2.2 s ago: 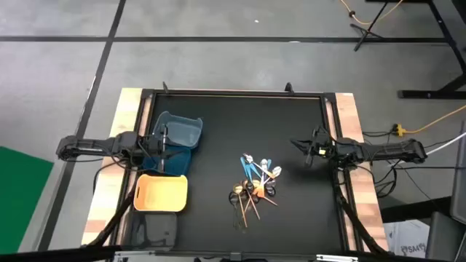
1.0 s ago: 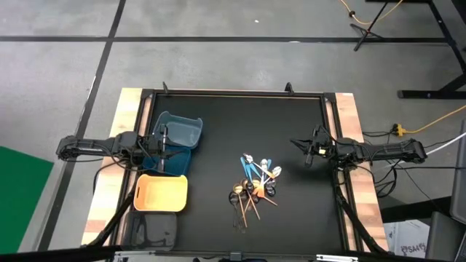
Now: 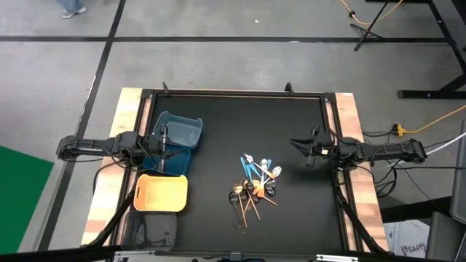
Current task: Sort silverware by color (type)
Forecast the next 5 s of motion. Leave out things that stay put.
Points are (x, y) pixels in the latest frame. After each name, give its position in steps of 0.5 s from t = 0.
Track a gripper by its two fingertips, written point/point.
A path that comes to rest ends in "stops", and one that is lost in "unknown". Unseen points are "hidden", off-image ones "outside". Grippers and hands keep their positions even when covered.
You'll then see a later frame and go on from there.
orange-handled silver spoon: (261, 167) (261, 167) (261, 167) (261, 167) (261, 167) (261, 167) (260, 168) (255, 167) (244, 158) (233, 139) (228, 123)
left gripper: (182, 151)/(182, 152) (183, 146)/(182, 151) (183, 143)/(181, 149) (183, 142)/(181, 148) (183, 142)/(181, 148) (183, 142)/(181, 148) (183, 142)/(181, 147) (182, 140)/(181, 146) (182, 138)/(181, 144) (184, 136)/(183, 141) (193, 133)/(191, 138)
right gripper: (291, 139)/(290, 142) (294, 130)/(294, 138) (270, 139)/(269, 147) (251, 151)/(251, 160) (250, 157)/(250, 166) (254, 160)/(252, 168) (256, 163)/(253, 168) (252, 164)/(251, 167) (240, 154)/(239, 157) (228, 136)/(228, 138) (224, 120)/(223, 122)

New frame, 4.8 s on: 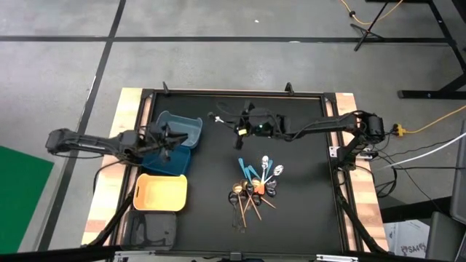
orange-handled silver spoon: (229, 124) (227, 119) (227, 115) (226, 114) (224, 113) (222, 112) (222, 112) (219, 117) (218, 120) stops
left gripper: (189, 134)/(187, 139) (203, 130)/(202, 134) (216, 123)/(217, 128) (220, 121)/(222, 126) (221, 122)/(224, 128) (225, 122)/(228, 127) (230, 121)/(232, 127) (227, 120)/(231, 126) (226, 119)/(230, 125) (225, 122)/(227, 125) (224, 124)/(226, 125)
right gripper: (225, 122)/(224, 124) (224, 116)/(223, 118) (224, 112)/(223, 114) (223, 111)/(221, 113) (220, 109)/(219, 111) (219, 108)/(218, 111) (219, 109)/(218, 111) (218, 112)/(217, 114) (217, 114)/(216, 116) stops

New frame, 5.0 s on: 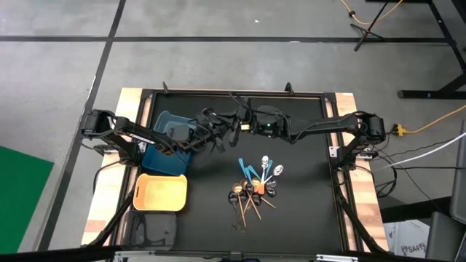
orange-handled silver spoon: (218, 122) (215, 122) (198, 122) (180, 122) (175, 123) (177, 125) (177, 129) (176, 134) (176, 139) stops
left gripper: (224, 124)/(226, 125) (222, 124)/(224, 126) (198, 126)/(200, 128) (174, 128)/(176, 130) (166, 129)/(167, 131) (168, 130)/(169, 132) (167, 132)/(169, 134) (166, 134)/(167, 136) (165, 136)/(166, 139) stops
right gripper: (218, 113)/(216, 119) (222, 109)/(220, 120) (232, 119)/(230, 129) (242, 128)/(240, 137) (245, 139)/(244, 147) (245, 151)/(245, 159) (250, 157)/(247, 164) (255, 161)/(250, 167) (260, 166)/(253, 170) (263, 170)/(255, 173) (265, 172)/(257, 174)

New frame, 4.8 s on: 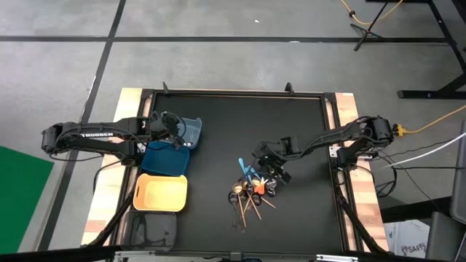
orange-handled silver spoon: (263, 178) (263, 177) (262, 176) (262, 175) (260, 169) (259, 163) (258, 160) (256, 160) (251, 158) (246, 155) (242, 148)
orange-handled silver spoon: (263, 175) (263, 174) (262, 174) (262, 173) (261, 168) (260, 164) stops
left gripper: (163, 135)/(164, 141) (163, 135)/(164, 141) (163, 135)/(164, 141) (163, 135)/(164, 141) (163, 135)/(164, 141) (163, 135)/(164, 141) (163, 135)/(164, 141) (164, 134)/(164, 141) (165, 134)/(165, 141) (173, 133)/(173, 139) (191, 131)/(191, 137)
right gripper: (265, 172)/(256, 175) (264, 172)/(257, 174) (263, 172)/(258, 174) (262, 172)/(258, 173) (259, 167)/(256, 169) (255, 162)/(254, 165) (253, 159)/(253, 162) (252, 159)/(251, 162) (247, 157)/(247, 160) (243, 153)/(242, 156) (238, 147)/(238, 150)

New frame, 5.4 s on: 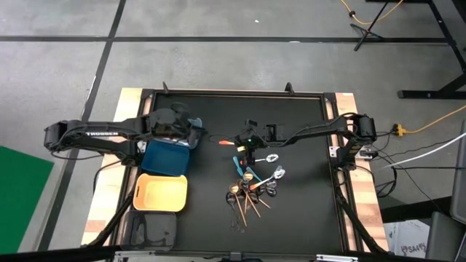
orange-handled silver spoon: (238, 143) (237, 143) (236, 143) (236, 143) (235, 143) (235, 142) (236, 142) (234, 138) (215, 131) (190, 129) (178, 133)
left gripper: (206, 129)/(205, 135) (216, 135)/(214, 141) (220, 139)/(219, 145) (221, 138)/(220, 144) (221, 138)/(220, 143) (220, 139)/(220, 142) (220, 138)/(219, 140) (218, 134)/(218, 137) (199, 129)/(199, 132) (175, 127)/(175, 130) (163, 131)/(163, 134)
right gripper: (234, 142)/(234, 145) (234, 142)/(234, 145) (233, 141)/(233, 144) (232, 141)/(232, 144) (232, 140)/(232, 143) (232, 140)/(232, 144) (232, 138)/(232, 146) (234, 135)/(233, 144) (241, 136)/(240, 146) (245, 138)/(245, 148) (245, 138)/(245, 148)

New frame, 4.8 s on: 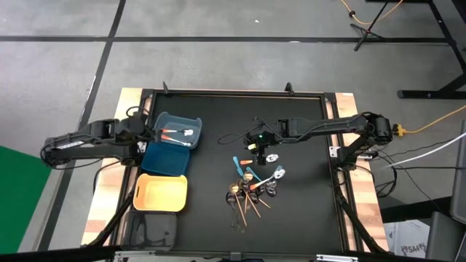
left gripper: (162, 130)/(162, 132) (165, 132)/(165, 135) (166, 133)/(166, 136) (167, 132)/(166, 136) (168, 131)/(167, 137) (167, 128)/(166, 136) (169, 123)/(167, 132) (194, 129)/(191, 137) (223, 156)/(221, 161) (243, 178)/(240, 184) (245, 185)/(240, 191)
right gripper: (245, 138)/(245, 148) (245, 138)/(245, 148) (245, 148)/(245, 158) (246, 156)/(246, 165) (247, 158)/(247, 166) (248, 158)/(247, 166) (246, 157)/(246, 166) (250, 154)/(250, 163) (265, 148)/(267, 157) (275, 143)/(278, 152) (279, 141)/(282, 150)

